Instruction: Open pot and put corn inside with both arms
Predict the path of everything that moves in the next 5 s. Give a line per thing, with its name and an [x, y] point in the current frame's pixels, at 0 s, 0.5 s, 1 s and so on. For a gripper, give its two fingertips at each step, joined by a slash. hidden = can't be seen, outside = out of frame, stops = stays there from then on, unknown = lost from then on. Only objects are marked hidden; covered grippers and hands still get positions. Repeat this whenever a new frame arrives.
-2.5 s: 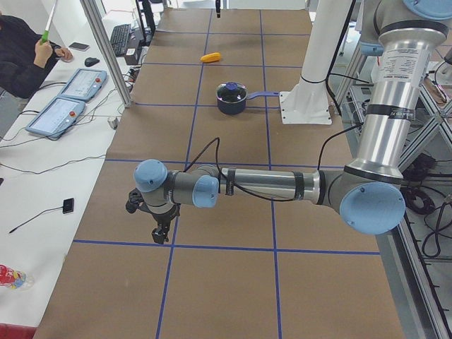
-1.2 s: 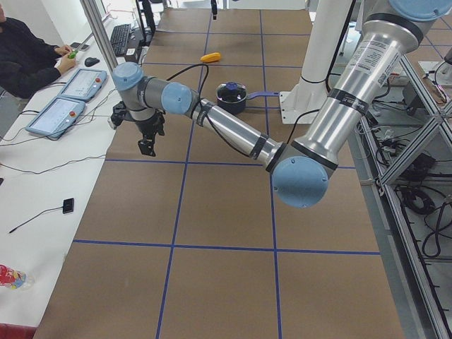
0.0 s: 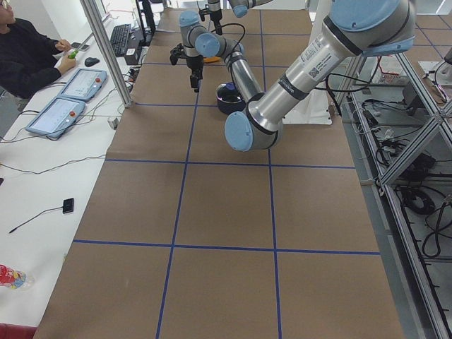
robot's left gripper: [197, 92]/[200, 80] [207, 87]/[210, 76] [212, 88]/[216, 77] [218, 88]/[222, 77] [223, 87]/[227, 76] [227, 90]/[230, 79] [229, 92]/[232, 81] stops
robot's right gripper: [220, 40]/[218, 33] [219, 47]/[216, 40] [219, 51]/[216, 44] [220, 55]/[216, 48] [218, 56]/[215, 50] [218, 57]/[214, 51] [219, 59]/[216, 53] [219, 60]/[216, 55] [218, 59]/[215, 55] [217, 58]/[215, 55] [215, 56]/[213, 53]

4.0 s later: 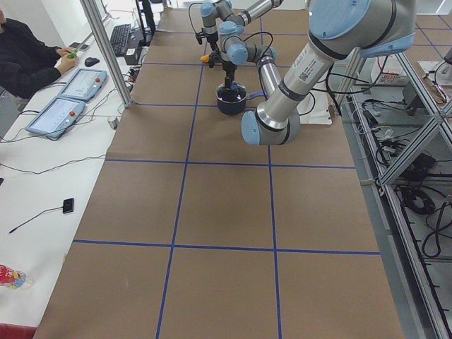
glass pot lid with blue knob: [232, 91] [232, 91] [232, 91] [232, 91] [232, 91] [226, 92] [220, 92] [209, 106] [199, 121] [199, 138] [200, 155]
yellow corn cob: [210, 58] [209, 56] [207, 55] [205, 53] [202, 51] [206, 58] [210, 66] hidden hidden hidden [232, 100]
robot's left gripper: [229, 92]/[232, 81] [230, 92]/[233, 82] [231, 93]/[235, 82] [231, 93]/[234, 83] [232, 92]/[234, 85] [230, 87]/[232, 80] [220, 93]/[223, 85] [207, 106]/[211, 97] [198, 120]/[203, 112] [194, 137]/[200, 128] [197, 157]/[204, 148]
robot's right gripper: [218, 59]/[215, 55] [217, 58]/[215, 55] [215, 57]/[213, 54] [212, 54]/[210, 51] [209, 52]/[208, 49] [212, 58]/[210, 55] [217, 67]/[215, 64] [224, 76]/[221, 74] [231, 84]/[228, 81] [235, 86]/[230, 83] [236, 84]/[228, 78]

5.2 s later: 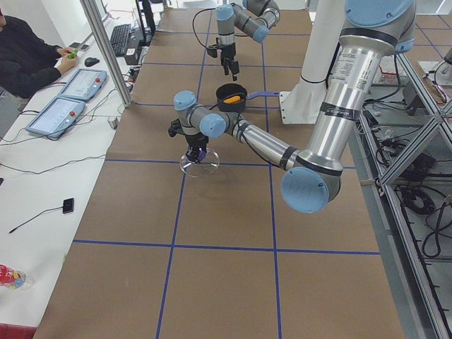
glass pot lid with blue knob: [200, 162] [199, 165] [199, 169] [198, 172] [198, 176] stops
robot's left gripper: [198, 163]/[204, 154] [194, 170]/[201, 161] [195, 171]/[202, 162] [196, 174]/[203, 164] [196, 175]/[203, 165] [192, 176]/[202, 161] [175, 179]/[185, 162] [167, 204]/[177, 185] [169, 217]/[180, 196] [174, 231]/[185, 208] [179, 241]/[188, 217]
robot's right gripper: [234, 81]/[227, 76] [230, 77]/[223, 72] [229, 77]/[222, 71] [229, 77]/[222, 71] [229, 77]/[222, 72] [228, 76]/[221, 71] [220, 68]/[214, 62] [206, 49]/[204, 42] [202, 28]/[202, 20] [211, 16]/[211, 9] [220, 12]/[221, 6]

